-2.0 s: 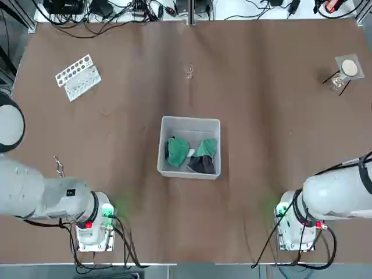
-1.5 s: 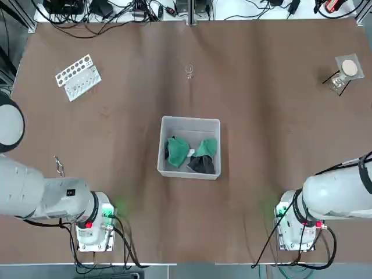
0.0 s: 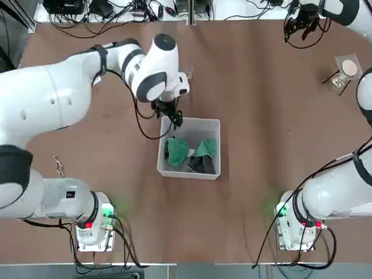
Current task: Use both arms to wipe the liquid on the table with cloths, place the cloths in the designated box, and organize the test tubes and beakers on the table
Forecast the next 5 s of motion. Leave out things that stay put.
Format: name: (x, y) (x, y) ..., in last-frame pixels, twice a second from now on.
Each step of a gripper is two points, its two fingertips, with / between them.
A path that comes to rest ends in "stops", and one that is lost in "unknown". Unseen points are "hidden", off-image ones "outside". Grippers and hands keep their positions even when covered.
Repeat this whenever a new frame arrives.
green cloth: (177, 151) (177, 151) (177, 151) (176, 152) (174, 146) (160, 121) (146, 96) (134, 80) (133, 102) (137, 128) (142, 132)
left gripper: (170, 127)/(176, 130) (172, 140)/(181, 144) (173, 146)/(183, 151) (174, 148)/(183, 151) (174, 140)/(178, 141) (158, 114)/(162, 114) (143, 88)/(147, 88) (130, 71)/(134, 70) (129, 95)/(134, 94) (133, 121)/(137, 120) (139, 126)/(144, 125)
right gripper: (286, 41)/(303, 40) (263, 50)/(280, 49) (245, 56)/(263, 55) (236, 59)/(254, 58) (235, 62)/(253, 61) (226, 76)/(243, 75) (218, 90)/(234, 90) (208, 107)/(224, 107) (199, 131)/(214, 132) (199, 149)/(212, 149) (199, 155)/(209, 156)

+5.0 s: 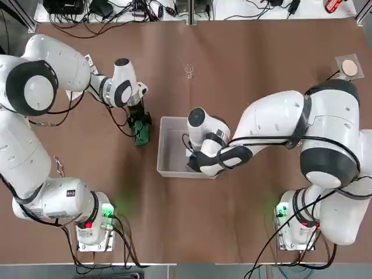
green cloth: (142, 132) (135, 135) (110, 138) (106, 132) (101, 126) (103, 119) (129, 109) (139, 107) (123, 115) (113, 116) (103, 116)
green and dark grey cloth: (202, 156) (203, 153) (208, 131) (224, 127) (241, 123) (256, 118) (272, 114) (293, 110) (282, 111) (278, 112) (273, 113)
left gripper: (139, 126)/(144, 125) (131, 128)/(136, 128) (107, 132)/(112, 131) (103, 126)/(108, 125) (99, 120)/(104, 119) (101, 113)/(106, 112) (127, 103)/(132, 102) (137, 101)/(141, 100) (121, 110)/(125, 109) (111, 111)/(116, 110) (102, 111)/(106, 111)
right gripper: (199, 155)/(209, 156) (201, 148)/(206, 148) (205, 123)/(210, 123) (222, 119)/(227, 120) (240, 116)/(244, 116) (256, 113)/(260, 113) (271, 109)/(276, 109) (294, 105)/(298, 105) (282, 107)/(286, 107) (278, 108)/(282, 109) (274, 110)/(278, 111)

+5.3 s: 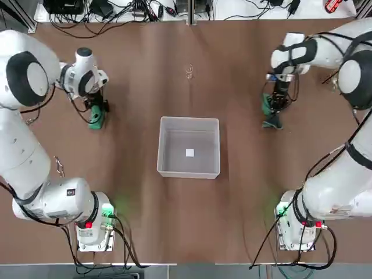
green cloth: (96, 116) (106, 112) (115, 108) (116, 107) (116, 106) (120, 107) (143, 112) (160, 124) (170, 136) (175, 138) (175, 138)
green and dark grey cloth: (271, 113) (274, 118) (276, 123) (285, 123) (296, 122) (302, 123) (288, 133) (269, 131) (248, 119) (232, 106) (208, 122)
left gripper: (96, 112)/(101, 111) (104, 107)/(109, 107) (113, 103)/(117, 102) (114, 100)/(119, 99) (114, 98)/(119, 97) (119, 97)/(123, 96) (142, 103)/(146, 102) (158, 115)/(163, 114) (165, 125)/(173, 125) (163, 122)/(178, 122) (160, 90)/(177, 89)
right gripper: (271, 111)/(276, 112) (274, 115)/(278, 116) (276, 118)/(281, 120) (286, 119)/(291, 120) (298, 119)/(302, 120) (304, 120)/(309, 122) (289, 129)/(294, 131) (269, 126)/(274, 127) (249, 111)/(254, 113) (234, 98)/(239, 100) (210, 113)/(214, 115)

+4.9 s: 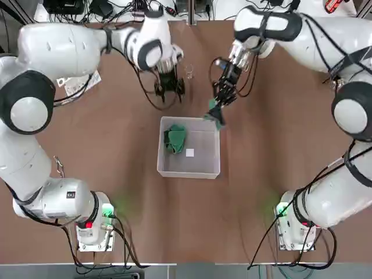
green and dark grey cloth: (214, 114) (198, 145) (194, 157) stops
clear glass test tube: (185, 67) (185, 67) (185, 67) (185, 67) (185, 67) (185, 67) (185, 67) (185, 67) (185, 67) (185, 66) (183, 60)
left gripper: (163, 102)/(181, 102) (164, 71)/(179, 66) (170, 63)/(183, 55) (172, 64)/(183, 57) (174, 64)/(182, 59) (175, 65)/(182, 60) (176, 63)/(182, 59) (178, 63)/(183, 60) (179, 63)/(183, 61) (179, 62)/(183, 59) (178, 55)/(181, 53)
right gripper: (216, 106)/(221, 108) (197, 123)/(208, 129) (202, 89)/(216, 103) (208, 73)/(218, 87) (211, 69)/(216, 81) (213, 64)/(213, 76) (207, 64)/(208, 78) (203, 67)/(204, 80) (201, 66)/(201, 79) (200, 63)/(201, 77) (198, 63)/(199, 77)

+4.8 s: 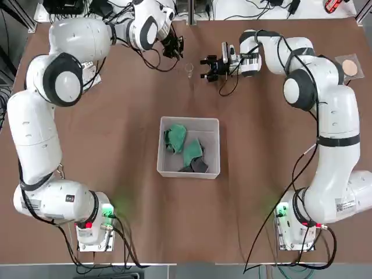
clear glass test tube: (185, 64) (178, 53) (155, 43) (117, 34) (74, 40) (62, 55) (62, 59) (62, 61) (64, 64) (67, 68) (67, 69)
small glass beaker: (189, 70) (191, 67) (191, 67) (191, 67) (191, 67) (191, 67) (191, 67) (194, 64) (209, 55) (225, 46) (247, 38)
left gripper: (179, 60)/(183, 58) (173, 49)/(176, 46) (150, 39)/(153, 36) (113, 28)/(117, 27) (70, 35)/(74, 33) (56, 50)/(60, 48) (56, 54)/(60, 51) (54, 54)/(60, 51) (50, 51)/(60, 42) (47, 47)/(61, 34) (35, 31)/(49, 32)
right gripper: (200, 62)/(201, 76) (196, 64)/(197, 78) (193, 65)/(192, 79) (192, 62)/(191, 76) (190, 65)/(188, 78) (188, 65)/(187, 74) (188, 65)/(187, 73) (191, 62)/(190, 70) (207, 52)/(205, 61) (222, 43)/(221, 52) (245, 35)/(244, 44)

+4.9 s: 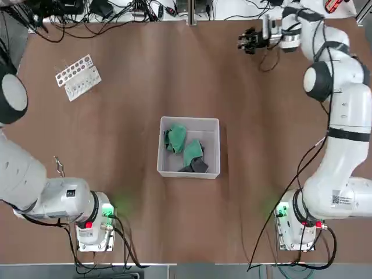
small glass beaker: (241, 41) (271, 28) (309, 27) (338, 35) (360, 50) (356, 62) (355, 62) (354, 63) (354, 63) hidden hidden
right gripper: (239, 37)/(238, 47) (269, 25)/(267, 34) (306, 24)/(305, 33) (335, 31)/(334, 41) (357, 47)/(355, 56) (355, 58)/(353, 67) (356, 57)/(354, 68) (359, 53)/(358, 68) (335, 31)/(338, 43) (296, 12)/(300, 20) (280, 6)/(282, 15)

